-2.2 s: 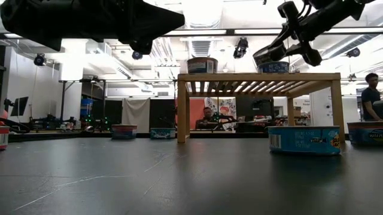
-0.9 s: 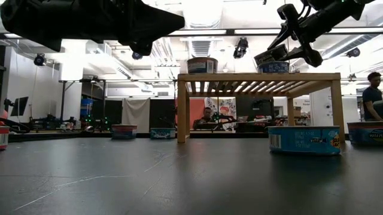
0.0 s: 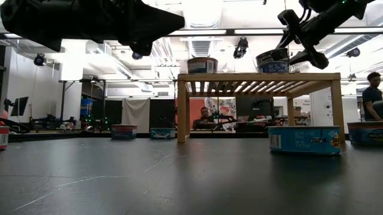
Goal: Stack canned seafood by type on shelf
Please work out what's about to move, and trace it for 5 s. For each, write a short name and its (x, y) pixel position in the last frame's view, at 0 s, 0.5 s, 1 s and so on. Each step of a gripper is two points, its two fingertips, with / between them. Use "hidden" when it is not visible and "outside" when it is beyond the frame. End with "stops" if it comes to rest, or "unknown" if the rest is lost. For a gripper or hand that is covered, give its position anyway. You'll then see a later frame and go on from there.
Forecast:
left gripper: (184, 23)/(184, 19) (184, 23)/(184, 19) (184, 23)/(184, 19) (184, 24)/(184, 20) (184, 26)/(184, 21) (184, 26)/(184, 21) (184, 26)/(184, 21) (184, 33)/(182, 29) (170, 74)/(166, 75) (181, 66)/(178, 68) (212, 68)/(209, 72)
right gripper: (275, 50)/(287, 64) (274, 51)/(287, 64) (271, 50)/(286, 66) (267, 50)/(287, 69) (267, 41)/(287, 56) (270, 18)/(289, 25) (275, 0)/(293, 0) outside outside (311, 98)/(314, 94) (290, 93)/(293, 93)

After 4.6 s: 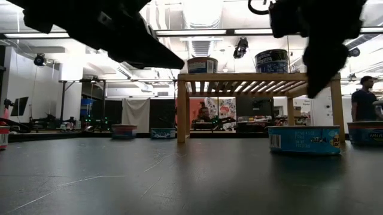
teal tuna can: (304, 140) (304, 140) (304, 140) (304, 140) (304, 140) (304, 140) (304, 140) (303, 140) (304, 140) (290, 134) (275, 127)
left gripper: (184, 64)/(181, 67) (219, 69)/(216, 73) (257, 79)/(250, 81) (295, 88)/(283, 88) (299, 106)/(285, 107) (295, 115)/(278, 118) (293, 118)/(275, 121) (290, 121)/(273, 125) (286, 122)/(271, 128) (282, 131)/(265, 130) (278, 139)/(260, 131)
right gripper: (311, 98)/(314, 94) (284, 91)/(288, 93) (290, 88)/(294, 89) (296, 85)/(300, 86) (306, 100)/(310, 102) (316, 105)/(321, 113) (315, 96)/(321, 115) (312, 111)/(320, 127) (309, 105)/(317, 127) (304, 117)/(310, 131) (299, 129)/(304, 135)

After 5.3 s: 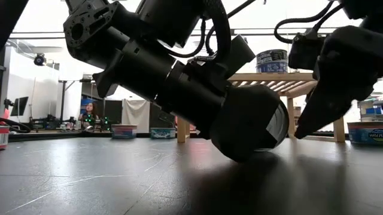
teal tuna can: (267, 124) (277, 124) (284, 125) (277, 109) (246, 84) (234, 72) (225, 63) (226, 61) (231, 55) (236, 48) (231, 43)
left gripper: (275, 144)/(257, 132) (276, 144)/(258, 132) (276, 143)/(259, 133) (269, 113)/(255, 107) (208, 45)/(204, 47) (200, 44)/(196, 46) (186, 38)/(183, 40) (161, 22)/(158, 25) (185, 40)/(183, 46) (198, 39)/(195, 55) (208, 33)/(204, 49)
right gripper: (296, 136)/(300, 138) (284, 119)/(290, 117) (272, 112)/(283, 107) (268, 97)/(280, 97) (244, 70)/(253, 80) (233, 58)/(242, 70) (225, 49)/(234, 62) (227, 49)/(235, 61) (232, 44)/(239, 56) (236, 35)/(242, 49) (231, 31)/(237, 45)

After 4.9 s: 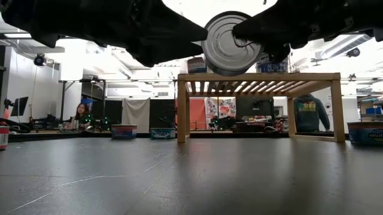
teal tuna can: (232, 44) (227, 41) (228, 35) (215, 28) (202, 21) (172, 14) (172, 10) (173, 8) (179, 6) (211, 8) (243, 26)
left gripper: (207, 34)/(203, 50) (213, 30)/(207, 43) (217, 24)/(209, 37) (206, 19)/(199, 31) (195, 14)/(189, 25) (174, 0)/(172, 27) (170, 0)/(169, 22) (171, 0)/(169, 20) (165, 0)/(171, 24) (159, 0)/(167, 8) (151, 0)/(157, 5)
right gripper: (232, 31)/(238, 45) (227, 29)/(233, 42) (229, 23)/(235, 37) (231, 19)/(235, 27) (233, 16)/(236, 18) outside (189, 0)/(187, 15) (181, 0)/(180, 17) (185, 0)/(184, 10) (214, 0)/(213, 10) (249, 10)/(246, 26)

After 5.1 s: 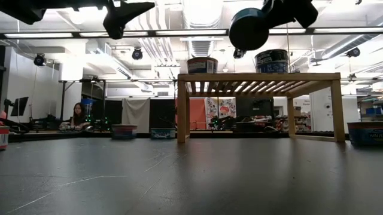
teal tuna can: (249, 29) (242, 53) (237, 61) (234, 63) (235, 63) (237, 65) (239, 67) stops
left gripper: (150, 0)/(155, 5) (151, 0)/(155, 7) (151, 0)/(156, 10) (151, 0)/(156, 12) (151, 0)/(156, 12) (151, 0)/(156, 13) (151, 0)/(156, 13) (152, 0)/(156, 12) (157, 3)/(158, 17) (165, 14)/(161, 29) (165, 13)/(161, 26)
right gripper: (256, 12)/(253, 29) (249, 37)/(246, 54) (244, 46)/(241, 62) (239, 49)/(234, 67) (238, 49)/(234, 66) (237, 49)/(235, 61) (234, 50)/(236, 55) (233, 43)/(236, 45) (234, 44)/(238, 46) (236, 62)/(241, 63) (233, 64)/(239, 64)

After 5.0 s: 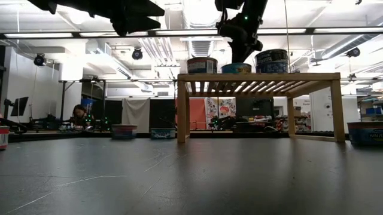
red seafood can: (1, 138) (1, 138) (1, 138) (1, 138) (1, 138) (1, 138) (1, 138) (13, 138) (24, 139) (31, 139) (50, 139)
left gripper: (165, 13)/(161, 26) (165, 13)/(161, 26) (162, 18)/(159, 32) (140, 18)/(143, 40) (88, 14)/(92, 50) (25, 35)/(34, 62) (0, 83)/(5, 88) (28, 103)/(27, 101) (53, 104)/(50, 101) (54, 111)/(51, 108) (72, 121)/(68, 119)
right gripper: (233, 64)/(239, 64) (236, 62)/(241, 62) (231, 53)/(235, 54) (226, 31)/(229, 33) (219, 13)/(222, 15) (222, 22)/(225, 25) (222, 29)/(226, 33) (221, 30)/(226, 33) (226, 37)/(230, 41) (235, 42)/(239, 45) (245, 30)/(249, 34)

